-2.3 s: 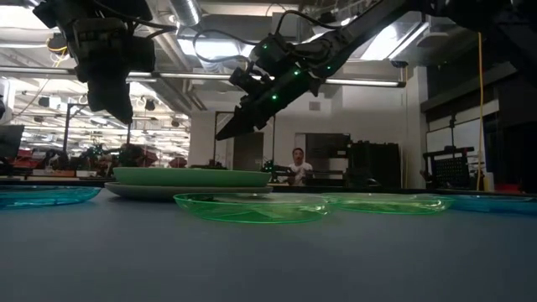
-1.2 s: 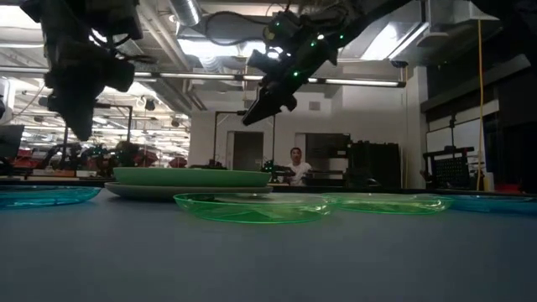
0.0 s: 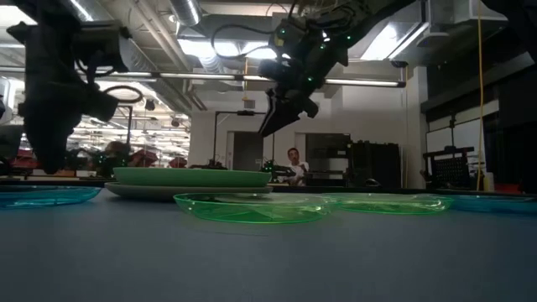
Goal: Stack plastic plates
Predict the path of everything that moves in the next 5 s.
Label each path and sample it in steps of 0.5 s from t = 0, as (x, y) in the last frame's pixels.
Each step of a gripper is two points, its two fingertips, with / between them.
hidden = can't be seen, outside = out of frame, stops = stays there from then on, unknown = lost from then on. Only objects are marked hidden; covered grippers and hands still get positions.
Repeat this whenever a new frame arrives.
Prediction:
translucent blue plastic plate: (42, 196) (42, 196) (42, 196) (42, 196) (43, 196) (45, 196) (47, 196) (59, 176) (88, 135) (159, 71) (202, 90)
robot's left gripper: (52, 173)/(54, 171) (54, 175)/(55, 173) (51, 191)/(53, 189) (47, 194)/(50, 192) (47, 194)/(49, 192) (48, 193)/(48, 193) (46, 192)/(46, 192) (48, 185)/(48, 185) (96, 152)/(96, 152) (154, 113)/(154, 113) (179, 116)/(179, 116)
robot's right gripper: (262, 135)/(260, 134) (261, 135)/(260, 134) (261, 135)/(260, 133) (261, 135)/(260, 133) (261, 134)/(260, 133) (261, 134)/(260, 133) (261, 135)/(260, 133) (268, 123)/(266, 121) (291, 107)/(288, 106) (299, 99)/(297, 98) (299, 99)/(297, 98)

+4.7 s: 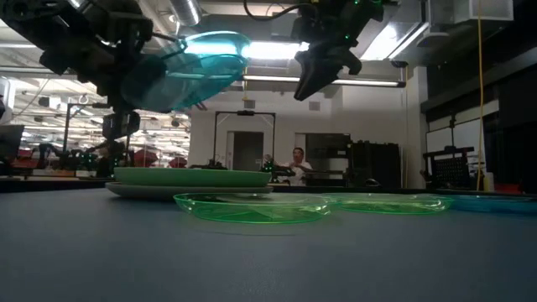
translucent blue plastic plate: (186, 72) (213, 102) (216, 123) (212, 153) (212, 164) (212, 167) hidden hidden hidden hidden hidden
robot's left gripper: (170, 109)/(170, 109) (183, 120)/(183, 119) (184, 129)/(184, 129) (177, 156)/(177, 156) (174, 169)/(174, 169) (172, 170)/(175, 168) (171, 170)/(177, 166) (176, 155)/(181, 151) (182, 138)/(186, 134) stops
robot's right gripper: (299, 99)/(297, 98) (299, 99)/(297, 98) (299, 99)/(297, 98) (299, 99)/(297, 99) (299, 99)/(297, 99) (299, 99)/(297, 99) (300, 100)/(297, 99) (304, 102)/(301, 101) (310, 101)/(307, 101) (341, 131)/(336, 131) (357, 161)/(351, 161)

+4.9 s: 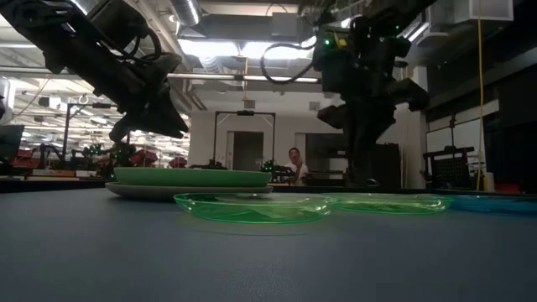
translucent green plastic plate: (387, 203) (387, 203) (387, 203) (387, 203) (386, 201) (386, 196) (385, 193) (385, 193) (383, 190) (380, 199) (350, 191)
robot's right gripper: (356, 157)/(350, 158) (360, 176)/(354, 177) (343, 179)/(339, 179) (345, 181)/(341, 182) (348, 197)/(344, 198) (349, 202)/(344, 202) (349, 202)/(345, 202) (349, 202)/(345, 203) (347, 202)/(346, 202) (346, 202)/(345, 202) (319, 178)/(319, 178)

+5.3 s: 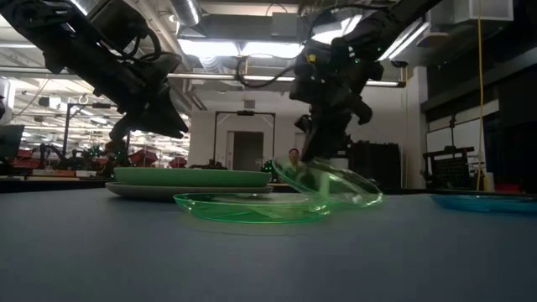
translucent green plastic plate: (328, 182) (293, 160) (264, 139) (236, 118) (220, 137) (215, 152) (214, 156) (217, 164) (218, 173) stops
robot's left gripper: (183, 135)/(187, 131) (184, 132)/(187, 127) (181, 125)/(183, 120) (172, 119)/(173, 113) stops
robot's right gripper: (304, 161)/(304, 161) (282, 133)/(282, 133) (264, 116)/(264, 116) (250, 102)/(250, 102) (236, 114)/(236, 114) (233, 138)/(233, 138) (233, 139)/(233, 139) (234, 140)/(235, 141) (235, 142)/(237, 142) (254, 158)/(256, 156) (247, 166)/(249, 165)

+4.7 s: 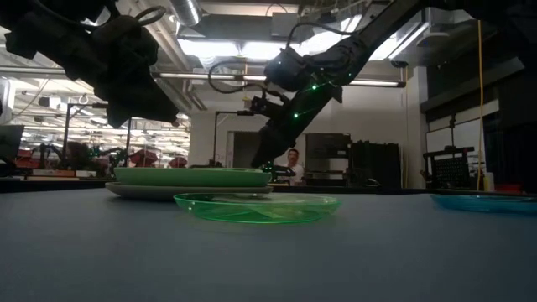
robot's left gripper: (176, 118)/(177, 113) (176, 118)/(177, 113) (176, 118)/(177, 113) (176, 118)/(177, 113) (176, 118)/(177, 113) (176, 118)/(177, 113) (181, 110)/(182, 104) (186, 75)/(188, 65) (209, 50)/(213, 38) (198, 123)/(208, 114) (165, 177)/(177, 172)
robot's right gripper: (253, 165)/(254, 164) (243, 166)/(245, 165) (243, 161)/(245, 159) (249, 168)/(250, 166) (240, 170)/(241, 168) (244, 157)/(245, 154) (285, 125)/(283, 123) (333, 122)/(329, 120) (348, 140)/(345, 138) (343, 137)/(340, 135) (338, 133)/(335, 131)

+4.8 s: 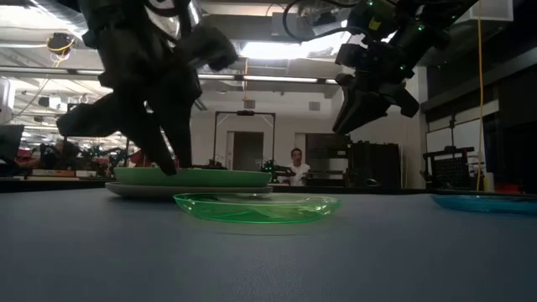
translucent green plastic plate: (256, 207) (256, 207) (256, 207) (256, 208) (261, 178) (271, 113) (243, 101) (220, 132) (209, 149) (205, 164) hidden
robot's left gripper: (175, 172)/(186, 166) (172, 180)/(184, 175) (178, 209)/(189, 204) (180, 208)/(190, 204) (188, 203)/(188, 203) (213, 121)/(213, 121) (205, 99)/(205, 99) (194, 121)/(194, 121) (183, 137)/(183, 137) (180, 156)/(180, 156) (183, 160)/(186, 159)
robot's right gripper: (338, 133)/(335, 131) (338, 133)/(335, 131) (338, 133)/(335, 131) (335, 131)/(332, 129) (335, 131)/(332, 129) (336, 132)/(333, 130) (345, 130)/(341, 128) (349, 132)/(345, 130) stops

